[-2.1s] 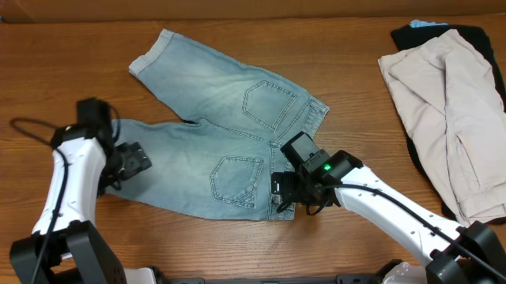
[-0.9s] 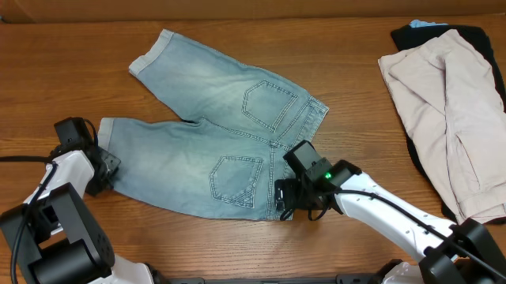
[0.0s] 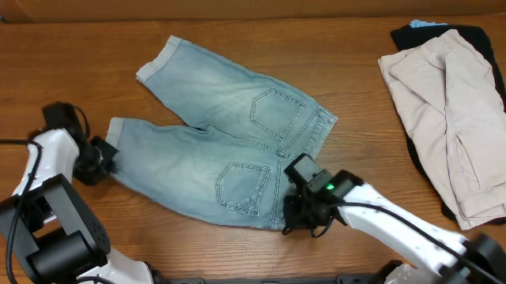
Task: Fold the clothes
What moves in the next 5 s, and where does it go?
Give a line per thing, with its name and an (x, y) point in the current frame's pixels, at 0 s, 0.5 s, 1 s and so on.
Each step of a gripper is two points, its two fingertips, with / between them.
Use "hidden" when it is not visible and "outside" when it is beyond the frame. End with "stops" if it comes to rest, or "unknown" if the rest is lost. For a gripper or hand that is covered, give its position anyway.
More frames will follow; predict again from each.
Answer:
light blue denim shorts: (227, 140) (231, 145) (229, 138) (236, 129) (238, 127) (239, 127) (244, 129) (268, 137) (270, 138) (260, 133) (264, 135)
robot's left gripper: (110, 171)/(110, 171) (87, 131)/(87, 131) (106, 92)/(106, 92) (139, 80)/(139, 80) (141, 81)/(175, 66) (132, 83)/(170, 72) (132, 88)/(170, 78) (134, 103)/(173, 93) (137, 101)/(175, 92) (141, 93)/(179, 87) (163, 77)/(196, 82)
robot's right gripper: (289, 223)/(290, 223) (311, 216)/(311, 216) (317, 200)/(318, 201) (328, 151)/(328, 152) (322, 144)/(348, 162) (302, 168)/(324, 180) (313, 169)/(314, 170) (353, 162)/(367, 171) (347, 169)/(370, 183) (330, 168)/(342, 176) (344, 187)/(345, 188)

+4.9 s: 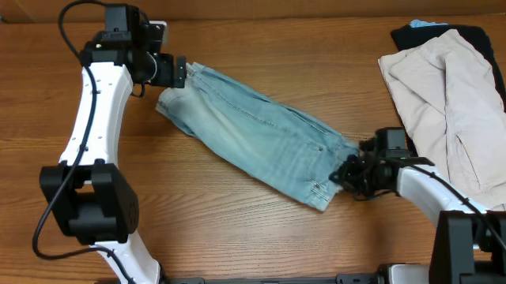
light blue denim shorts: (256, 135) (285, 134) (306, 133) (298, 130) (274, 126) (263, 125) (256, 122) (230, 113) (221, 115) (223, 121) (224, 121)
robot's left gripper: (152, 72)/(188, 75) (195, 90)/(219, 97) (226, 119)/(226, 119) (228, 122)/(228, 122) (234, 122)/(234, 122) (236, 121)/(236, 121) (231, 122)/(240, 122) (180, 100)/(212, 100) (164, 69)/(202, 71) (166, 77)/(202, 81) (174, 99)/(205, 106)
robot's right gripper: (333, 180)/(334, 181) (378, 162)/(379, 163) (388, 144)/(390, 146) (361, 126)/(363, 127) (277, 103)/(278, 104) (236, 103)/(238, 103) (214, 101)/(229, 105) (235, 107)/(253, 113) (242, 107)/(265, 112) (269, 112)/(293, 122) (294, 109)/(318, 122)

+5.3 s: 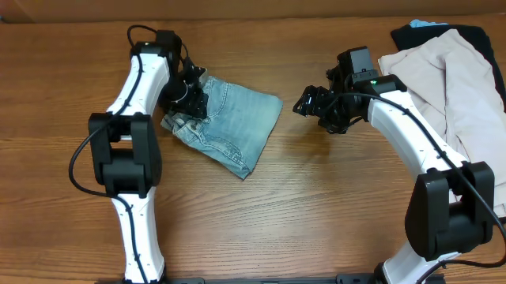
light blue denim shorts: (225, 121) (170, 104) (115, 86) (92, 73) (88, 64) stops
robot's left gripper: (188, 112)/(204, 116) (181, 98)/(182, 97) (100, 106)/(100, 104) (90, 94)/(85, 81) (90, 81)/(86, 47) (58, 79)/(66, 42) (30, 84)/(64, 52) (26, 86)/(61, 53) stops
robot's right gripper: (295, 110)/(319, 122) (296, 112)/(321, 124) (298, 112)/(323, 124) (298, 114)/(324, 126) (295, 109)/(326, 123) (298, 88)/(332, 100) (336, 84)/(379, 81) (362, 92)/(414, 87) (369, 140)/(416, 137) (356, 160)/(398, 155) (352, 163)/(392, 158)

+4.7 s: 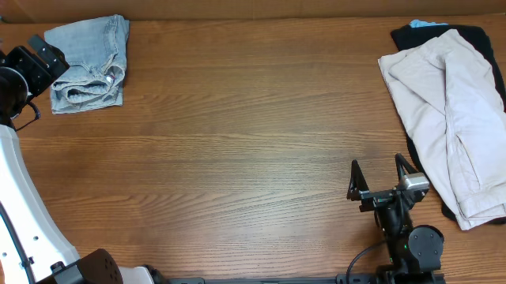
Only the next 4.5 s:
robot's left gripper: (26, 86)/(60, 53) (26, 86)/(60, 53) (32, 84)/(67, 53) (94, 83)/(145, 78) (124, 154)/(171, 157) (136, 166)/(179, 168) stops

